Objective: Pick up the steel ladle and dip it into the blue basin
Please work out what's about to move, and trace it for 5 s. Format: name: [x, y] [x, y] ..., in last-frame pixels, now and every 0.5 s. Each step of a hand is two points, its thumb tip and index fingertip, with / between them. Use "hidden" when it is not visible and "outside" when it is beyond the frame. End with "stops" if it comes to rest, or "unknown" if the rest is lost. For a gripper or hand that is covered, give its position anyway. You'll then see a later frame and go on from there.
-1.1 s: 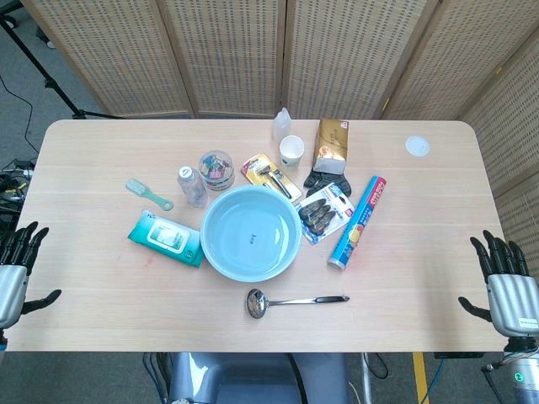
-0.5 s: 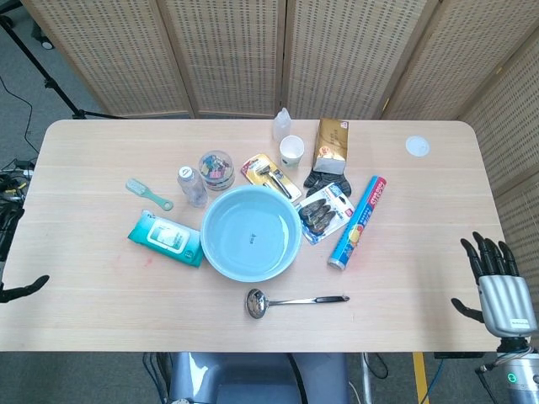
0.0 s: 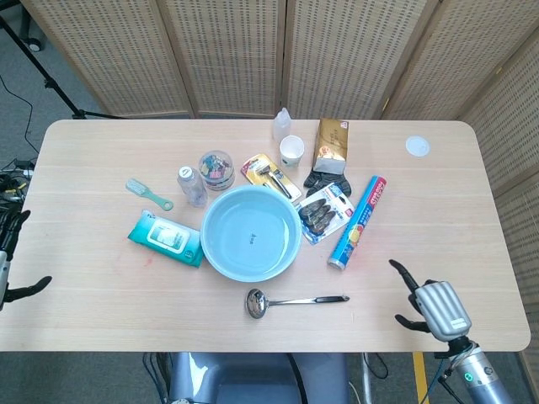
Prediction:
steel ladle: [293, 301] [293, 301] [293, 301] [293, 301] [293, 301] [292, 303] [291, 308] [298, 311] [308, 301] [333, 279] [324, 240]
right robot hand: [396, 316]/[390, 261] [356, 320]/[344, 290] [345, 311]/[336, 293] [338, 308]/[329, 292] [330, 308]/[323, 294] [323, 306]/[318, 296] [321, 306]/[316, 297] [327, 303]/[323, 294] [339, 296]/[335, 288] [365, 273]/[361, 264] [357, 231]/[354, 222]

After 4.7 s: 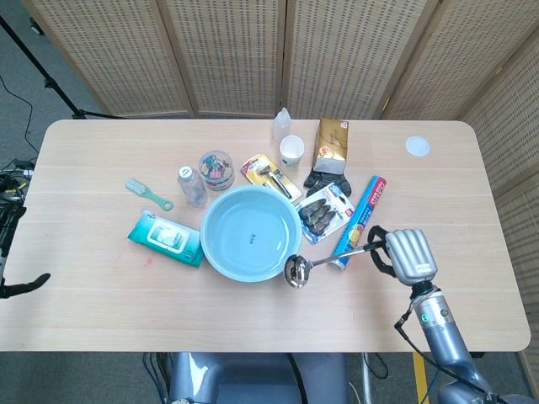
steel ladle: [339, 257] [315, 228] [300, 207] [291, 203] [287, 203] [283, 209] [284, 215] [293, 214] [296, 211] [291, 208] [288, 205]
left robot hand: [49, 274]/[25, 208] [50, 274]/[26, 208] [49, 274]/[24, 207] [49, 276]/[26, 208] [54, 276]/[34, 209] stops
right robot hand: [372, 250]/[370, 242] [347, 219]/[344, 209] [321, 201]/[318, 190] [302, 199]/[299, 188] [296, 201]/[292, 189] [291, 207]/[286, 197] [293, 213]/[289, 204] [304, 211]/[303, 200] [308, 205]/[307, 194] [307, 201]/[305, 191] [304, 198]/[302, 189]

